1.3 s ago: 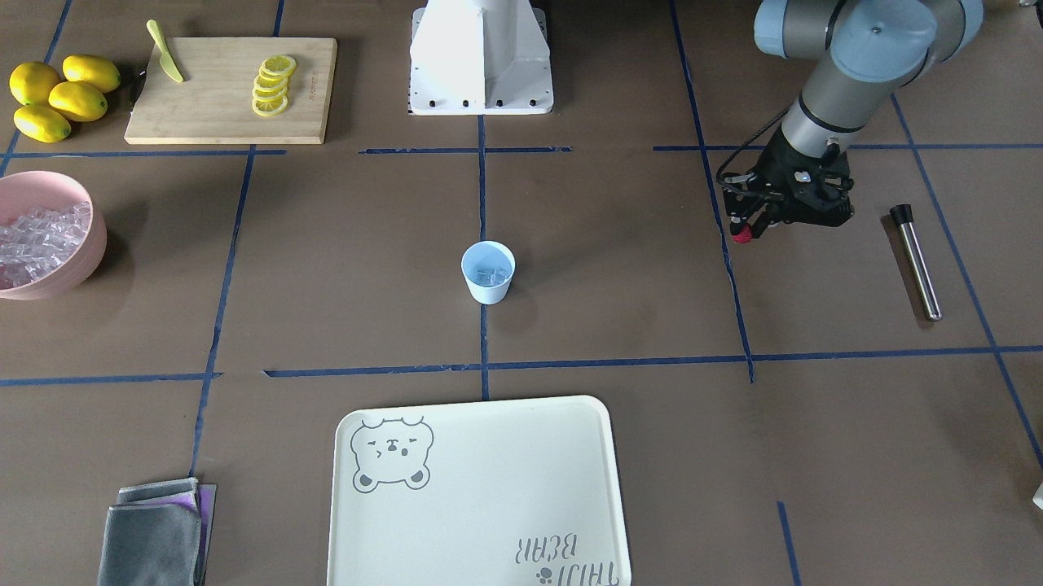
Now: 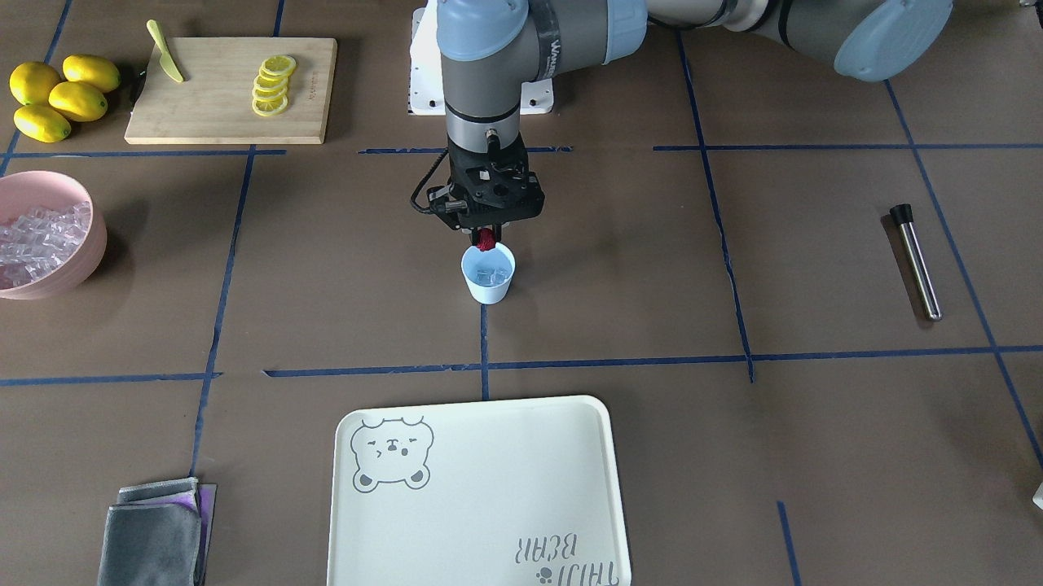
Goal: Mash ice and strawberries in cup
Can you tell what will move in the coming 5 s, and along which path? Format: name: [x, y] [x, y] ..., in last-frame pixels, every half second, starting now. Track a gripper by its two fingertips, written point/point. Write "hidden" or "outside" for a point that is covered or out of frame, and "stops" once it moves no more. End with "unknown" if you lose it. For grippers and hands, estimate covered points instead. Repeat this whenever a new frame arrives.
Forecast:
red strawberry: [486, 239] [485, 249] [484, 258] [482, 268] stops
robot's left gripper: [495, 236]/[476, 240] [504, 240]/[474, 245] [542, 232]/[479, 239] [696, 246]/[631, 241] [870, 247]/[805, 238] [924, 260]/[866, 253] [935, 278]/[880, 270] [951, 283]/[897, 277] [950, 285]/[903, 281] [935, 287]/[913, 286] [936, 301]/[917, 297]

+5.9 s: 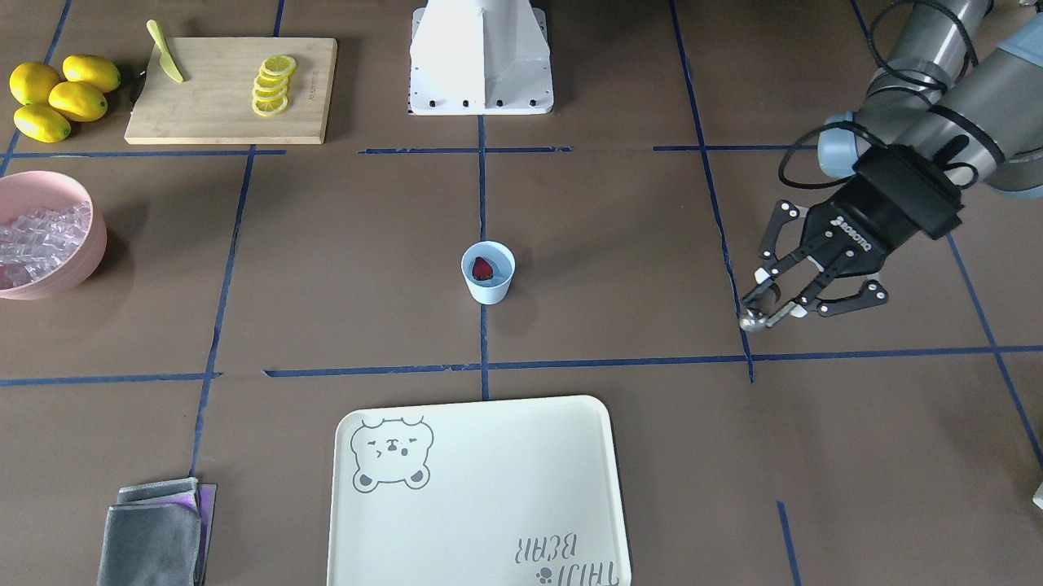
steel muddler with black tip: [756, 313] [613, 248] [538, 224] [510, 225] [484, 227] [482, 231] [480, 231] [482, 224] [496, 221] [555, 239] [613, 256]
robot's left gripper: [767, 327]/[748, 309] [622, 260]/[610, 240] [501, 190]/[491, 169] [482, 202]/[472, 184] [482, 218]/[473, 201] [479, 224]/[470, 208] [478, 225]/[469, 209] [480, 215]/[470, 197] [482, 215]/[470, 196] [527, 246]/[511, 231] [594, 280]/[576, 268]

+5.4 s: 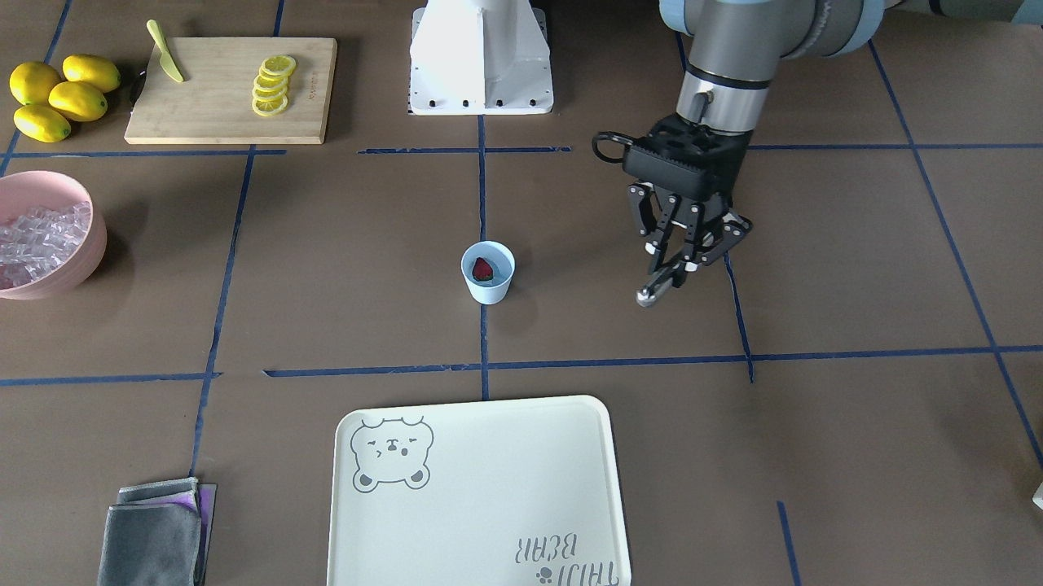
steel muddler with black tip: [665, 272] [754, 262] [843, 253] [932, 243] [938, 252] [935, 261] [929, 262] [923, 263] stops
robot's left gripper: [694, 284]/[674, 275] [821, 281]/[797, 276] [929, 268]/[906, 267] [955, 266]/[934, 267] [961, 285]/[942, 286] [947, 279]/[928, 281] [961, 269]/[906, 268] outside/[1027, 238] outside outside outside

